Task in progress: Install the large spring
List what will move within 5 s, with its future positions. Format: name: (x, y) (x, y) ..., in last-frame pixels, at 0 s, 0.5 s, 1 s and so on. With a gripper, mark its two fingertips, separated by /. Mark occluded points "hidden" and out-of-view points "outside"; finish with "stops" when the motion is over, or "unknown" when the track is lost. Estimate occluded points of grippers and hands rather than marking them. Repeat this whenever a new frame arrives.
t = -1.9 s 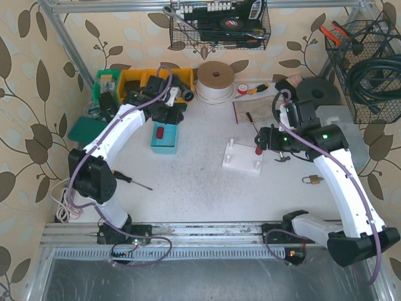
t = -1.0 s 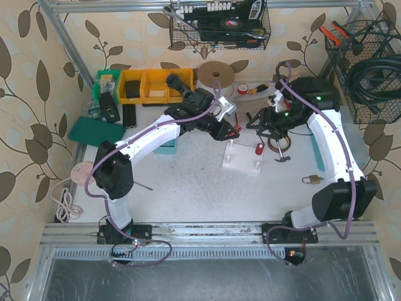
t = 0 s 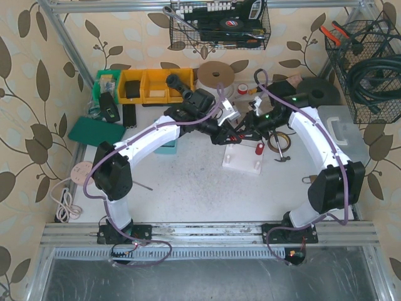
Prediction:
robot's left gripper: (238, 137)/(241, 141) (222, 129)/(230, 137) (174, 121)/(191, 122) (156, 126)/(175, 124) (154, 127)/(172, 124) (155, 128)/(173, 126) (157, 127)/(174, 125) (160, 124)/(174, 123) (161, 127)/(170, 127) (160, 130)/(168, 131) (159, 132)/(167, 133)
robot's right gripper: (233, 133)/(238, 137) (237, 131)/(241, 133) (240, 135)/(246, 135) (231, 136)/(237, 135) (231, 137)/(236, 136) (229, 135)/(234, 134) (229, 140)/(234, 139) (226, 134)/(242, 131) (245, 140)/(271, 136) (254, 142)/(281, 140) (256, 143)/(283, 142)

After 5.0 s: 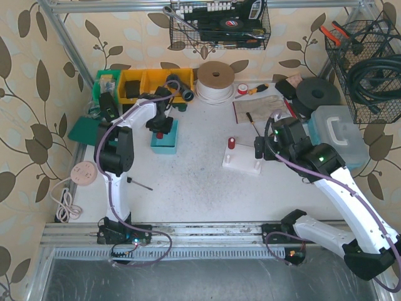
red coil spring: (160, 132) (160, 132) (160, 132) (160, 132) (160, 132) (161, 133) (164, 134) (165, 136) (165, 132) hidden (206, 119)
robot's left gripper: (159, 132)/(167, 133) (162, 133)/(170, 135) (160, 132)/(167, 134) (160, 133)/(167, 134) (160, 129)/(170, 131) (159, 133)/(168, 136) (161, 134)/(170, 136) (164, 137)/(171, 139) (165, 136)/(170, 138) (162, 118)/(169, 120) (187, 113)/(192, 114)
robot's right gripper: (256, 143)/(283, 142) (257, 142)/(284, 142) (256, 142)/(284, 141) (257, 143)/(285, 142) (256, 143)/(284, 142) (257, 143)/(284, 142) (257, 144)/(285, 142) (257, 143)/(285, 142) (257, 143)/(284, 141) (252, 139)/(280, 138) (249, 122)/(266, 128)

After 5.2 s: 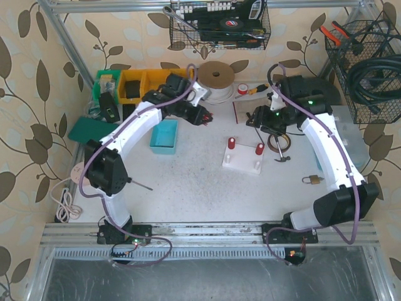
red coil spring: (206, 119) (230, 125) (237, 134) (237, 137) (238, 136) (250, 148) (263, 162) hidden hidden hidden hidden
robot's left gripper: (207, 117)/(212, 120) (232, 123)/(234, 127) (239, 134)/(241, 139) (239, 136)/(240, 141) (239, 136)/(240, 142) (216, 126)/(223, 136) (175, 118)/(191, 123) (160, 117)/(177, 117) (156, 119)/(174, 118) (144, 121)/(165, 119) (146, 123)/(166, 119)
robot's right gripper: (247, 123)/(261, 129) (242, 120)/(253, 126) (240, 123)/(249, 129) (233, 130)/(242, 137) (235, 134)/(237, 136) (254, 141)/(259, 142) (264, 160)/(270, 160) (259, 157)/(265, 157) (257, 155)/(262, 155) (259, 158)/(264, 158) (256, 159)/(262, 159)

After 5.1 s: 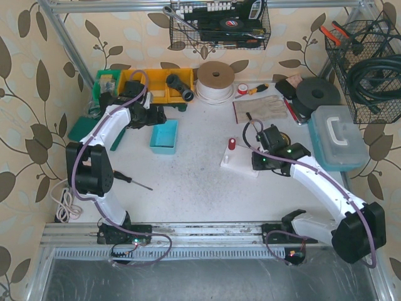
robot's left gripper: (146, 123)/(166, 119) (148, 124)/(166, 120) (153, 126)/(166, 123) (163, 133)/(172, 134) (163, 146)/(173, 147) (163, 141)/(171, 143) (160, 135)/(169, 137) (164, 149)/(174, 150) (163, 139)/(167, 140) (159, 137)/(167, 139) (158, 138)/(166, 143)
robot's right gripper: (255, 161)/(261, 161) (254, 166)/(260, 165) (251, 164)/(266, 162) (256, 158)/(281, 156) (255, 158)/(280, 157) (253, 155)/(277, 153) (250, 154)/(275, 152) stops

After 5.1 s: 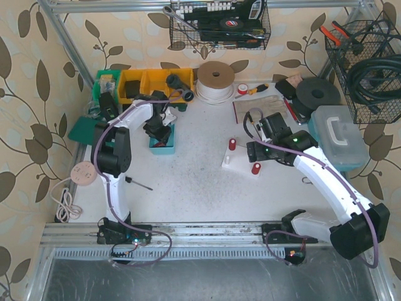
red coil spring: (160, 145) (159, 143) (159, 141) (159, 129) (168, 117) (183, 117) (181, 103) (182, 100) (182, 99) stops
robot's left gripper: (158, 138)/(166, 143) (159, 142)/(164, 146) (161, 136)/(166, 139) (158, 122)/(164, 124) (165, 113)/(171, 110) (177, 116)/(181, 111) (176, 102)/(178, 96) (176, 101)/(179, 94) (178, 100)/(180, 93) stops
robot's right gripper: (249, 153)/(273, 149) (251, 153)/(275, 149) (251, 152)/(275, 149) (248, 145)/(271, 142) (236, 128)/(256, 119) (203, 121)/(218, 111) (189, 116)/(201, 105) (184, 110)/(193, 100) (183, 105)/(190, 99) (182, 101)/(188, 96) (180, 102)/(187, 95)

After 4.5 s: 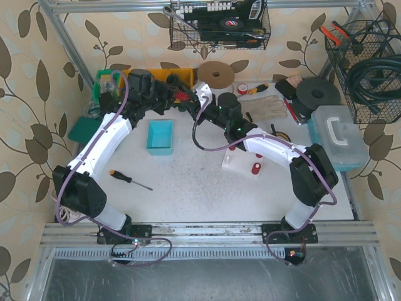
red coil spring: (180, 95) (183, 97) (194, 109) hidden hidden hidden hidden (228, 156) (227, 158) stops
robot's left gripper: (176, 97)/(178, 89) (178, 98)/(180, 91) (172, 104)/(176, 89) (146, 115)/(162, 106) (138, 129)/(158, 127) (135, 129)/(156, 129) (131, 126)/(152, 128) (130, 124)/(152, 126) (131, 123)/(153, 126) (132, 122)/(154, 124) (142, 129)/(163, 131)
robot's right gripper: (182, 102)/(188, 96) (180, 102)/(187, 96) (184, 106)/(188, 102) (215, 138)/(220, 134) (231, 161)/(236, 158) (229, 159)/(234, 156) (228, 157)/(233, 154) (227, 159)/(232, 156) (226, 161)/(231, 159) (221, 152)/(238, 144) (254, 142)/(280, 134)

